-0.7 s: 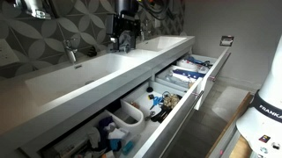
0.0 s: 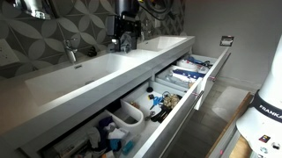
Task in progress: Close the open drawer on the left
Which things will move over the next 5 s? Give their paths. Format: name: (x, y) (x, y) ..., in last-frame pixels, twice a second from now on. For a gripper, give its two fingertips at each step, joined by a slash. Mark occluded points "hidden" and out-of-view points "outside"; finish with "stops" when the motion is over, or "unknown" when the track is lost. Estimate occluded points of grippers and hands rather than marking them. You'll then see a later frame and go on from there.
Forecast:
white vanity drawer with metal handle: (138, 123) (138, 123) (138, 123) (138, 123) (138, 123) (138, 123) (138, 123) (135, 122) (127, 122) (121, 121) (116, 120)
gripper: (133, 49)/(119, 51) (143, 63)/(129, 68) (166, 83)/(157, 90) (168, 91)/(165, 93) (168, 97)/(168, 97) (172, 112)/(172, 112) (177, 128)/(177, 128) (172, 130)/(172, 130) (160, 122)/(160, 122) (151, 112)/(151, 112) (148, 107)/(147, 107)

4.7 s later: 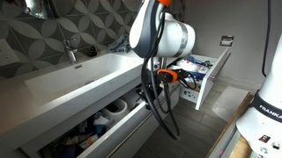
white vanity drawer with metal handle: (118, 121) (114, 120) (109, 120) (107, 120) (105, 119) (99, 118) (95, 117) stops
gripper: (149, 109)/(149, 109) (145, 105)/(145, 105) (142, 104)/(142, 104) (143, 105)/(143, 105) (142, 110)/(142, 110) (133, 104)/(133, 104) (127, 101)/(127, 101) (127, 102)/(127, 102) (139, 104)/(135, 106) (143, 75)/(134, 80) (149, 50)/(137, 53)

